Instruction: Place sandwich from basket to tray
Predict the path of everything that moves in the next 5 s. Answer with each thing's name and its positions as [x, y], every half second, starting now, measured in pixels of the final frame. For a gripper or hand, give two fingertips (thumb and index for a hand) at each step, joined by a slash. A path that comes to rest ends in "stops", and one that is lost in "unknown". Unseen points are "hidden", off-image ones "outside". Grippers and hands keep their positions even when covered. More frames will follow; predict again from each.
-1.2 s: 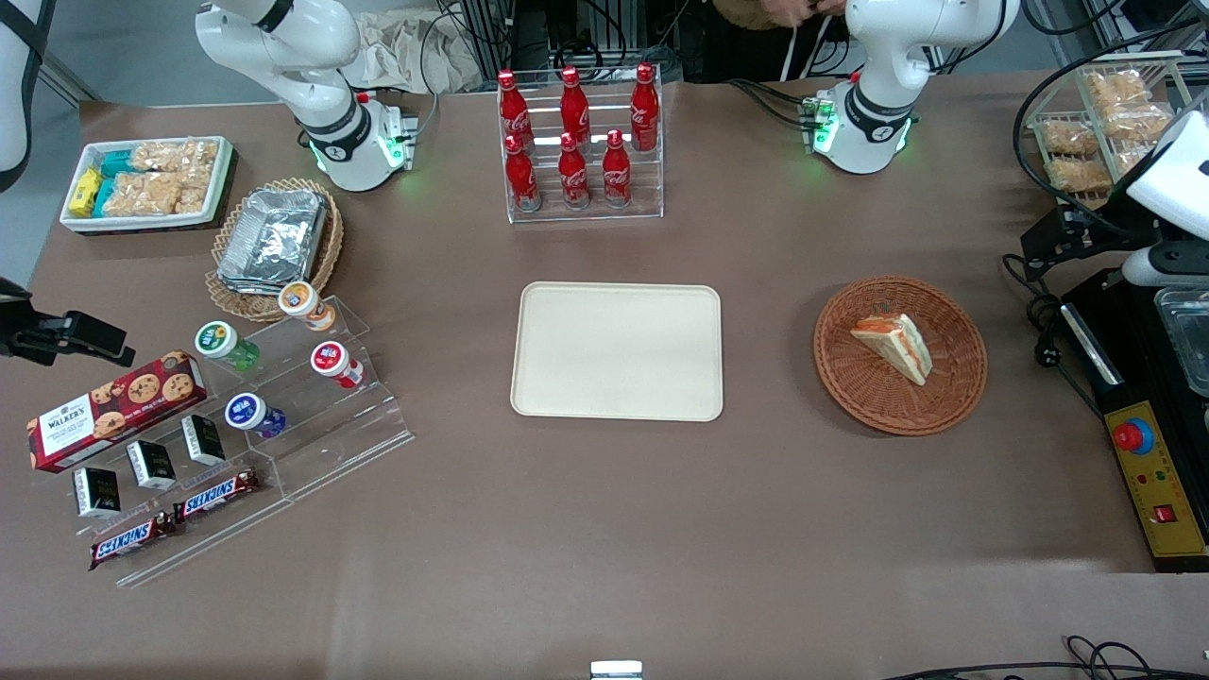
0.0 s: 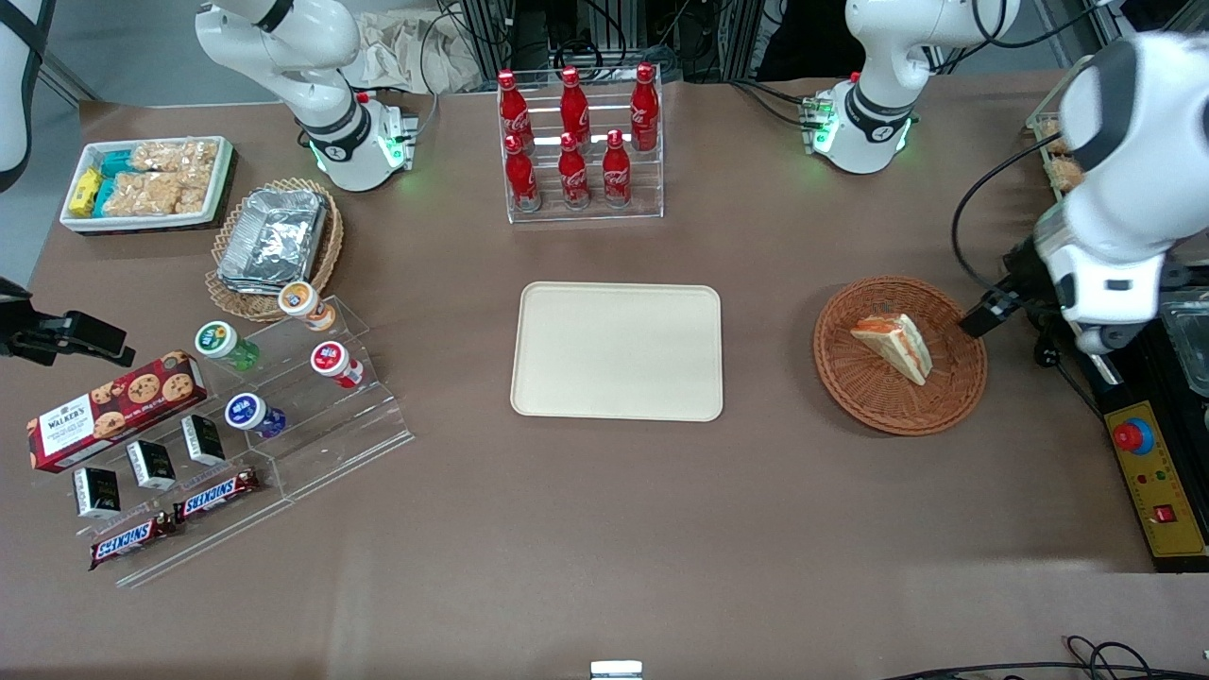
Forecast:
wrapped triangular sandwich: [895, 346] [895, 346] [895, 346] [895, 346] [886, 341] [863, 324] [827, 315] [750, 327] [703, 342] stops
person's hand: outside outside outside outside outside outside [767, 11]/[771, 28] [754, 18]/[743, 37] [764, 15]/[775, 29] [794, 7]/[804, 18] [801, 4]/[813, 11]
gripper: [966, 329]/[1009, 286] [911, 349]/[940, 308] [888, 355]/[912, 318] [891, 364]/[910, 335] [902, 359]/[911, 344] [898, 328]/[908, 318] [815, 308]/[829, 301] [739, 308]/[754, 307] [695, 329]/[708, 330] [694, 339]/[706, 340] [688, 346]/[713, 348]

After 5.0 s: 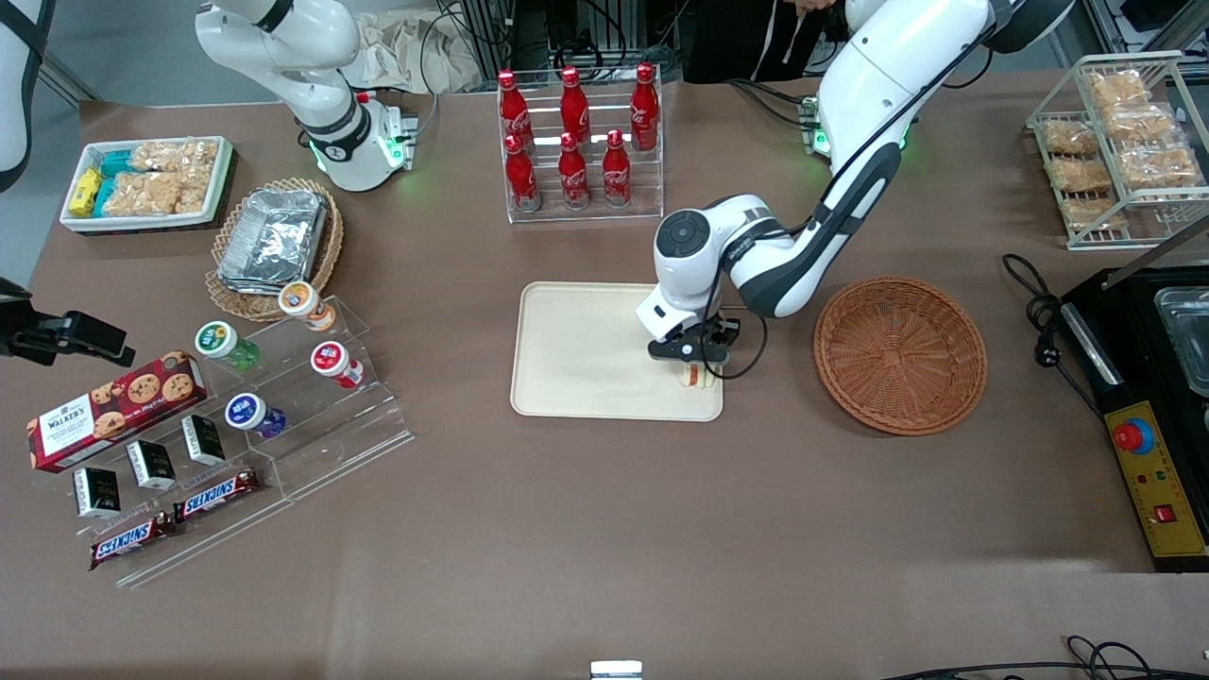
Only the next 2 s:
gripper: [689, 346]/[712, 348] [675, 352]/[724, 354] [672, 344]/[729, 337] [774, 307]/[845, 287] [981, 258]/[1067, 251]

